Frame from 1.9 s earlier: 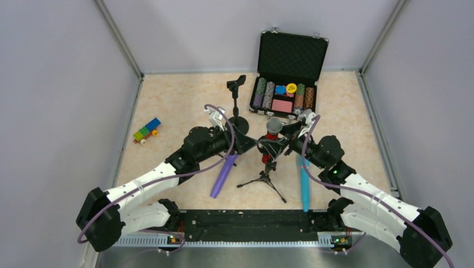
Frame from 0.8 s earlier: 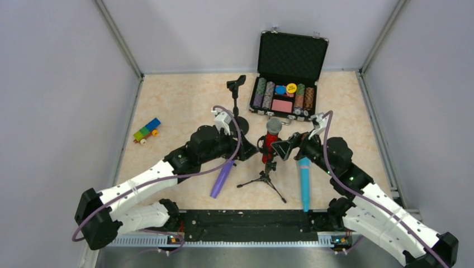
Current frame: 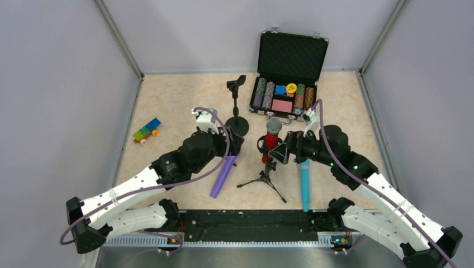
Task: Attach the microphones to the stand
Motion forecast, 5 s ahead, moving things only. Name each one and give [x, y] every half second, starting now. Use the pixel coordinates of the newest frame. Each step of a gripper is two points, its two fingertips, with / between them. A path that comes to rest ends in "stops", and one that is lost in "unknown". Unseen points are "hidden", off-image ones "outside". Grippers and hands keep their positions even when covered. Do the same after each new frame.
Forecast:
red microphone with grey head: [271, 139] [271, 139] [266, 138] [258, 141] [257, 141] [256, 142] [255, 142] [254, 139] [251, 124] [253, 108] [268, 90]
black tripod stand with shock mount: [266, 170] [266, 170] [264, 170] [262, 170] [262, 170] [262, 170] [261, 170] [261, 165] [258, 152] [259, 138] [269, 123]
robot's left gripper: [225, 137]/[242, 138] [218, 138]/[235, 138] [218, 139]/[235, 139] [218, 140]/[235, 140] [218, 140]/[235, 140] [218, 141]/[236, 141] [218, 141]/[236, 141] [219, 141]/[236, 141] [220, 141]/[237, 141] [219, 141]/[236, 141] [219, 125]/[240, 127]
robot's right gripper: [269, 152]/[285, 148] [264, 160]/[279, 157] [259, 162]/[273, 157] [254, 163]/[270, 155] [258, 166]/[274, 156] [258, 160]/[269, 154] [260, 160]/[266, 156] [259, 158]/[266, 154] [255, 142]/[262, 137] [258, 129]/[265, 124] [267, 106]/[276, 101]

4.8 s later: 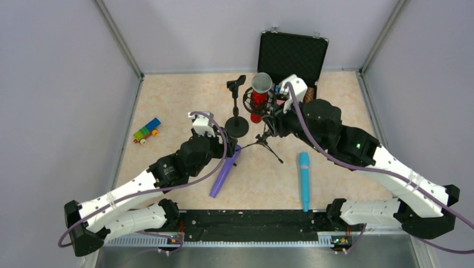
red microphone with grey head: [259, 96] [282, 80] [306, 63] [346, 65] [366, 80] [367, 85] [364, 93] [355, 114] stops
black tripod stand with shock mount: [262, 127] [279, 116] [297, 105] [332, 107] [348, 119] [350, 119] [350, 122] [349, 130] stops
robot's left gripper: [218, 138]/[236, 139] [220, 98]/[244, 101] [208, 85]/[228, 83] [205, 99]/[221, 94] [205, 100]/[221, 96] stops
robot's right gripper: [264, 115]/[272, 110] [276, 94]/[285, 90] [305, 77]/[314, 76] [342, 77]/[351, 79] [361, 90]/[370, 93] [362, 94]/[370, 97] [360, 98]/[368, 102] [352, 117]/[360, 121] [344, 117]/[365, 127] [346, 112]/[369, 122] [354, 87]/[379, 98]

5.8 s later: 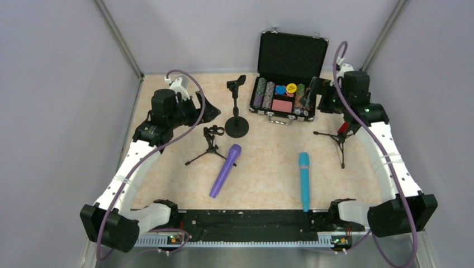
purple microphone: [226, 170] [226, 170] [226, 170] [226, 170] [226, 170] [226, 170] [226, 170] [227, 170] [234, 164] [245, 153] [246, 142]
robot's left gripper: [203, 115]/[219, 111] [197, 123]/[215, 121] [196, 136]/[212, 136] [204, 158]/[217, 157] [212, 174]/[228, 175] [209, 177]/[225, 179] [211, 178]/[226, 182] [219, 182]/[227, 184] [226, 179]/[233, 181] [238, 166]/[245, 169] [240, 154]/[247, 156]
robot's right gripper: [299, 101]/[320, 104] [270, 127]/[289, 126] [266, 136]/[283, 134] [265, 137]/[282, 136] [265, 139]/[283, 138] [266, 140]/[283, 139] [266, 140]/[283, 139] [266, 140]/[284, 139] [267, 139]/[285, 137] [269, 129]/[287, 127] [265, 122]/[281, 119]

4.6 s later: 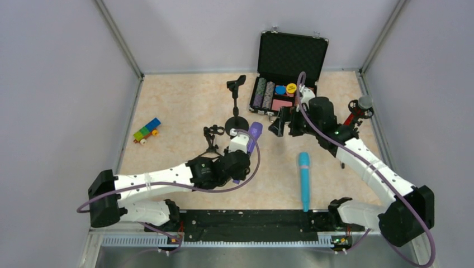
purple microphone: [247, 152] [246, 141] [248, 135] [252, 133] [255, 132] [256, 131] [259, 132] [264, 131] [267, 131] stops
robot's left gripper: [239, 165]/[246, 167] [240, 153]/[247, 154] [245, 152]/[251, 152] [250, 149]/[255, 149] [254, 149]/[258, 149] [254, 148]/[259, 148] [251, 148]/[262, 147] [244, 144]/[257, 143] [238, 123]/[250, 124] [227, 83]/[244, 91] [221, 65]/[242, 79]
robot's right gripper: [269, 128]/[287, 125] [264, 122]/[279, 119] [257, 126]/[268, 125] [254, 127]/[262, 127] [250, 123]/[254, 125] [247, 124]/[248, 126] [248, 127]/[250, 128] [256, 124]/[259, 124] [260, 123]/[264, 123] stops

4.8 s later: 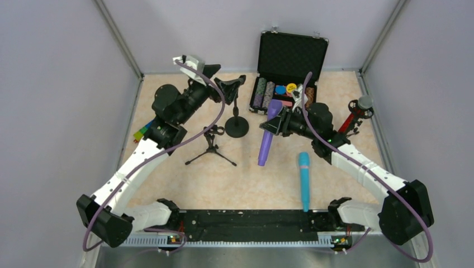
purple microphone: [269, 132] [270, 133] [271, 133] [272, 133] [276, 129] [285, 119] [301, 109] [306, 108] [305, 109] stops
black round-base microphone stand: [236, 110] [236, 110] [236, 110] [237, 110] [242, 114] [253, 123] [256, 142] [259, 156] stops
robot's left gripper: [220, 66]/[241, 78] [221, 71]/[239, 84] [225, 75]/[241, 87] [228, 75]/[242, 86] [235, 79]/[240, 83] [250, 86]/[255, 92] [260, 108]/[263, 118] [269, 132]/[270, 143] [267, 129]/[269, 148] [263, 118]/[268, 144] [261, 122]/[266, 147]
robot's right gripper: [261, 125]/[265, 125] [262, 126]/[266, 126] [263, 127]/[267, 127] [264, 126]/[268, 127] [265, 126]/[269, 127] [273, 116]/[277, 116] [295, 100]/[301, 99] [298, 100]/[304, 99] [297, 102]/[304, 101] [295, 103]/[302, 101] [294, 107]/[300, 102]

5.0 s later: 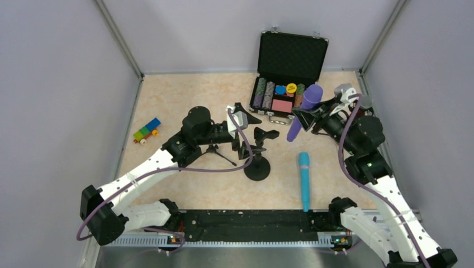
purple microphone: [304, 112] [301, 114] [299, 115] [292, 114] [287, 114] stops
robot's left gripper: [261, 122]/[266, 147] [262, 123]/[266, 147] [264, 131]/[266, 139] [264, 129]/[266, 137] [264, 128]/[266, 137] [264, 127]/[267, 138] [262, 126]/[267, 145] [260, 125]/[267, 144] [255, 119]/[263, 140] [256, 109]/[264, 130] [265, 112]/[269, 124]
robot's right gripper: [294, 107]/[300, 103] [290, 111]/[295, 104] [287, 112]/[293, 106] [279, 112]/[284, 106] [274, 111]/[279, 105] [273, 112]/[278, 106] [271, 112]/[276, 106] [267, 119]/[279, 104] [268, 119]/[283, 104] [272, 131]/[288, 118] [278, 141]/[294, 131]

